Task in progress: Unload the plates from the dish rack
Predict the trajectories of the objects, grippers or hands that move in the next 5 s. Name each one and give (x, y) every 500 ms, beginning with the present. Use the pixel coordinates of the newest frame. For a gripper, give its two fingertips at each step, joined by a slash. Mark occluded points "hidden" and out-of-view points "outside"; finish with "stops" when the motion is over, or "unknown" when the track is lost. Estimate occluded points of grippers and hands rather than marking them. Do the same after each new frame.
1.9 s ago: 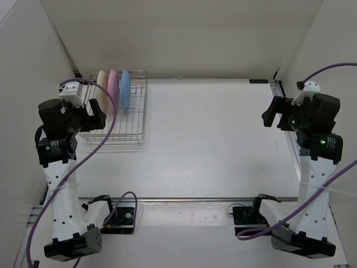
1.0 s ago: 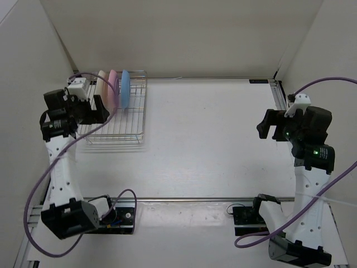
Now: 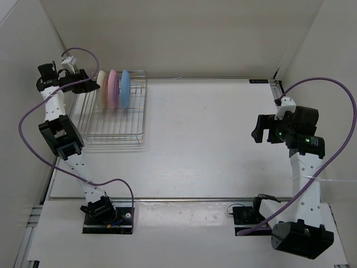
cream plate: (102, 89) (102, 89) (102, 88) (101, 88) (86, 69) (99, 84) (119, 103) (173, 113) (203, 115) (210, 114) (210, 112)
robot's left gripper: (91, 87)/(100, 86) (96, 87)/(100, 86) (100, 85)/(100, 85) (100, 84)/(100, 84) (91, 67)/(91, 67) (115, 98)/(115, 98) (120, 129)/(120, 129) (161, 133)/(161, 133) (193, 135)/(193, 135) (200, 138)/(200, 138) (199, 131)/(195, 137)
robot's right gripper: (253, 133)/(273, 132) (253, 133)/(274, 131) (254, 133)/(274, 132) (254, 133)/(274, 132) (253, 133)/(273, 132) (251, 133)/(271, 131) (244, 112)/(263, 106) (229, 103)/(246, 93) (223, 104)/(238, 94) (226, 104)/(238, 96) (231, 102)/(231, 102)

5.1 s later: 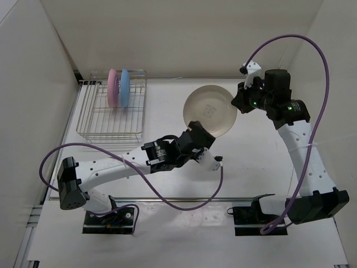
cream plate: (210, 111) (221, 104) (228, 110) (231, 111) stops
pink plate: (113, 88) (113, 88) (113, 88) (113, 88) (113, 88) (113, 88) (113, 88) (113, 88) (111, 81) (103, 52) (127, 89)
robot's left gripper: (200, 123)/(192, 137) (170, 63)/(176, 86) (92, 77)/(113, 86) (82, 85)/(102, 86) (83, 76)/(97, 77) (98, 82)/(108, 81) (107, 81)/(112, 81) (112, 83)/(112, 83) (111, 83)/(111, 83) (104, 62)/(104, 62) (127, 121)/(127, 121)
robot's right gripper: (233, 101)/(233, 101) (241, 99)/(241, 99) (248, 110)/(249, 110) (243, 113)/(253, 114) (252, 112)/(269, 109) (254, 120)/(272, 116) (253, 123)/(271, 119) (252, 125)/(269, 121) (251, 125)/(268, 122) (249, 124)/(266, 121) (246, 108)/(263, 103)

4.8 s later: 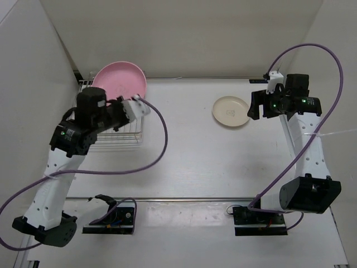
pink plate: (119, 86) (144, 94) (196, 109) (202, 108) (206, 105) (224, 101) (234, 100) (232, 103) (231, 106) stops
robot's left gripper: (132, 111)/(132, 111) (136, 118)/(136, 118) (182, 129)/(181, 129) (191, 128)/(190, 128) (192, 126)/(192, 126) (199, 87)/(194, 106) (114, 72)/(131, 84) (104, 75)/(124, 79) (107, 75)/(127, 78) (109, 78)/(129, 81) (109, 78)/(129, 82)
robot's right gripper: (248, 114)/(265, 110) (232, 101)/(248, 92) (222, 104)/(237, 92) (223, 103)/(235, 95) (230, 95)/(230, 95) (246, 97)/(246, 97) (255, 101)/(255, 101) (252, 102)/(252, 102) (249, 108)/(249, 108) stops

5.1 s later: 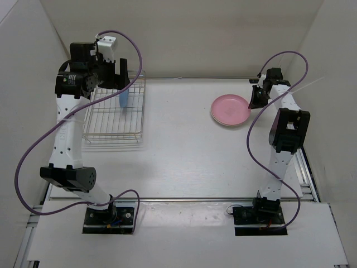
blue plate: (124, 88) (124, 88) (124, 88) (124, 88) (124, 88) (123, 86) (118, 72) (135, 89) (152, 104) (192, 104) (204, 107)
robot's left gripper: (110, 78)/(129, 82) (110, 100)/(128, 103) (107, 89)/(120, 92) (113, 89)/(123, 90) (120, 89)/(124, 90) (124, 89)/(124, 89) (122, 78)/(122, 78) (140, 97)/(140, 98) (142, 123)/(141, 123) (181, 122)/(181, 122) (189, 126)/(189, 126)
robot's right gripper: (249, 108)/(251, 108) (247, 107)/(258, 109) (260, 106)/(274, 107) (248, 112)/(262, 112) (248, 112)/(262, 114) (248, 116)/(261, 117) (247, 115)/(260, 117) (246, 113)/(259, 113) (226, 105)/(239, 96) (219, 106)/(232, 96) (223, 102)/(234, 95)

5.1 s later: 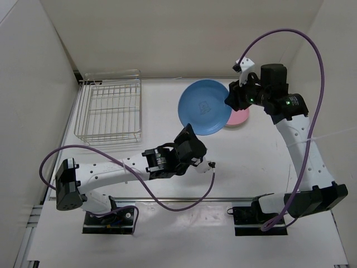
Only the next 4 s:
blue plate: (205, 107) (216, 101) (230, 94) (236, 93) (234, 99) (232, 105) (230, 106) stops
robot's left gripper: (190, 126)/(189, 126) (191, 123)/(188, 126) (184, 81)/(183, 91) (110, 66)/(121, 75) (95, 82)/(110, 88) (99, 86)/(112, 92) (101, 88)/(114, 94) (104, 93)/(116, 99) (91, 115)/(111, 118)
robot's right gripper: (225, 101)/(232, 96) (227, 101)/(227, 101) (252, 96)/(252, 96) (254, 98)/(254, 98) (252, 106)/(252, 106) (249, 107)/(249, 107) (247, 107)/(249, 108) (243, 107)/(255, 109) (264, 103)/(282, 107)

